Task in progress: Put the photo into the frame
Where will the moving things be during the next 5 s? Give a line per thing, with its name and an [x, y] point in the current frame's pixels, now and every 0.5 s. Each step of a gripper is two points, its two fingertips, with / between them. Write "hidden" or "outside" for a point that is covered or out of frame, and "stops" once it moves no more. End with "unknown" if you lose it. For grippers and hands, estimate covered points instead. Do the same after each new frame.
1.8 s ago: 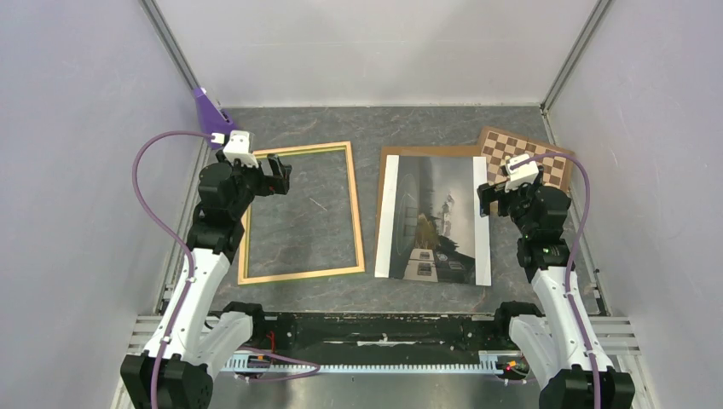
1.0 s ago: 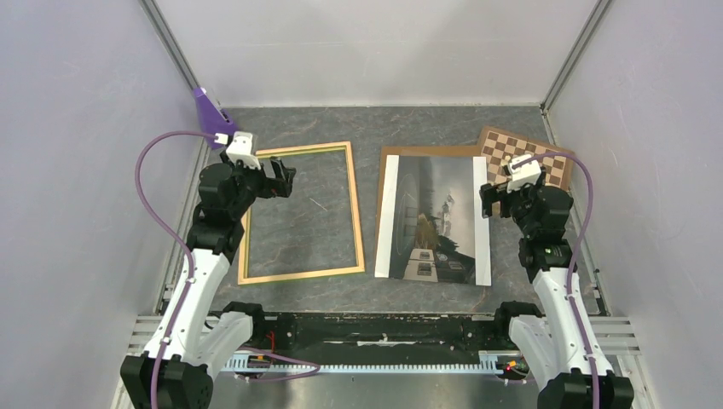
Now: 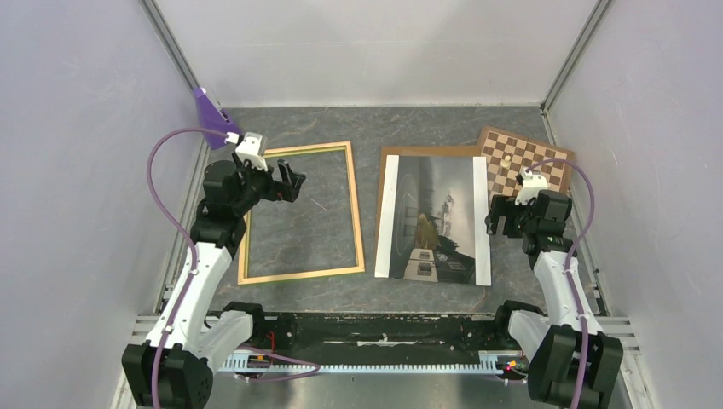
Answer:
robot's left gripper: [274, 168]/[303, 175] [276, 169]/[304, 176] [278, 170]/[306, 177] [279, 171]/[307, 177] [279, 171]/[307, 178] [279, 171]/[307, 178] [279, 171]/[307, 178] [280, 171]/[308, 178] [281, 171]/[308, 179] [280, 171]/[308, 179] [287, 178]/[313, 186]
robot's right gripper: [485, 218]/[514, 218] [482, 217]/[503, 220] [481, 214]/[495, 217] [481, 213]/[491, 216] [483, 210]/[490, 213] [484, 207]/[490, 209] [485, 202]/[490, 204] [483, 200]/[487, 201] [480, 205]/[485, 206] stops

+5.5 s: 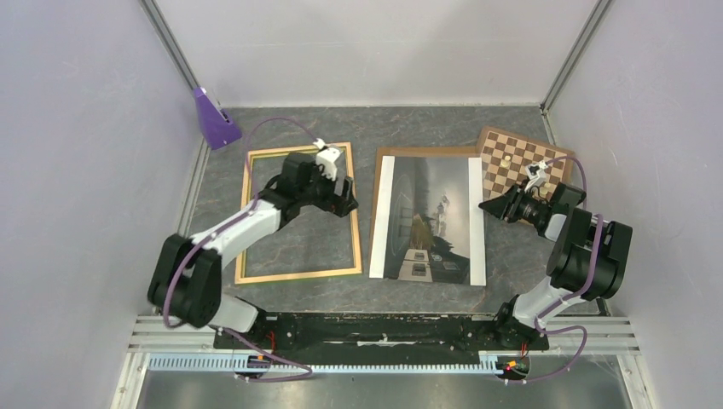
clear plastic sheet: [433, 221] [433, 221] [433, 221] [433, 221] [433, 221] [433, 221] [433, 221] [433, 221] [435, 218] [438, 213] [438, 197]
robot's left gripper: [334, 192]/[356, 203] [375, 180]/[396, 187] [381, 186]/[402, 190] [384, 186]/[405, 190] [384, 186]/[405, 190] [383, 186]/[404, 190] [384, 187]/[405, 191] [385, 187]/[405, 191] [385, 186]/[406, 191] [380, 183]/[402, 190] [366, 158]/[386, 166]
robot's right gripper: [480, 204]/[483, 203] [480, 203]/[484, 202] [480, 203]/[484, 202] [480, 203]/[484, 203] [480, 203]/[483, 203] [480, 204]/[483, 204] [476, 204]/[480, 204] [473, 205]/[476, 205] [476, 204]/[476, 204] [481, 196]/[481, 196] [486, 178]/[486, 178]

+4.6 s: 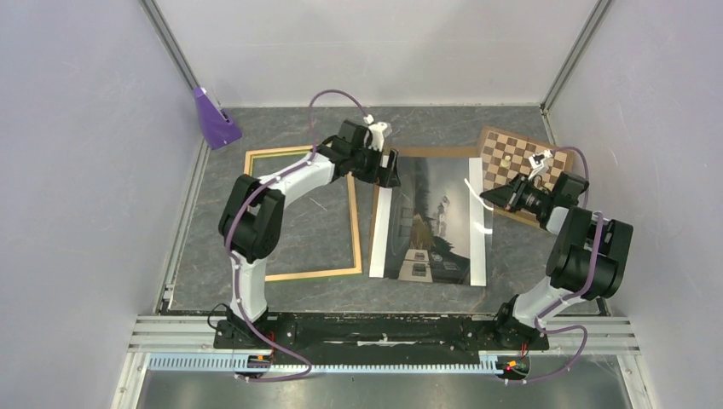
clear plastic sheet: [438, 208] [438, 193] [438, 179] [439, 170] [440, 162] [441, 157] [441, 156] [441, 156] [437, 157] [412, 165] [364, 178]
robot's left gripper: [377, 177]/[398, 184] [368, 159]/[387, 168] [377, 157]/[394, 167] [384, 162]/[397, 172] [384, 167]/[394, 176] [387, 161]/[397, 170] [393, 166]/[399, 171] [394, 168]/[395, 170] [393, 169]/[393, 169] [383, 173]/[383, 173] [337, 183]/[337, 183]
robot's right gripper: [481, 194]/[481, 194] [487, 175]/[487, 175] [487, 169]/[487, 169] [483, 165]/[483, 165] [485, 156]/[485, 156] [486, 154]/[486, 154] [486, 154]/[486, 154] [486, 153]/[486, 153] [487, 151]/[487, 151] [480, 161]/[489, 157] [470, 166]/[484, 159]

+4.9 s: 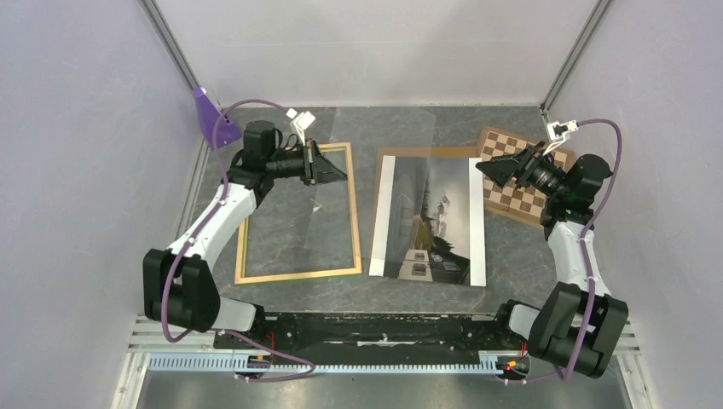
clear plastic sheet: [372, 176] [342, 182] [311, 187] [303, 188] [302, 186] [302, 184] [304, 183] stops
robot's left gripper: [347, 176]/[347, 176] [303, 190]/[303, 190] [274, 195]/[274, 195] [266, 193]/[266, 193] [264, 190]/[264, 190] [263, 184]/[263, 184] [266, 180]/[266, 180] [269, 181]/[269, 181] stops
robot's right gripper: [477, 165]/[489, 159] [442, 175]/[457, 165] [406, 182]/[423, 169] [374, 188]/[390, 173] [367, 194]/[384, 178] [367, 197]/[385, 182] [368, 198]/[388, 182] [362, 207]/[380, 192] [353, 206]/[364, 196] [353, 208]/[360, 203] [354, 210]/[360, 206]

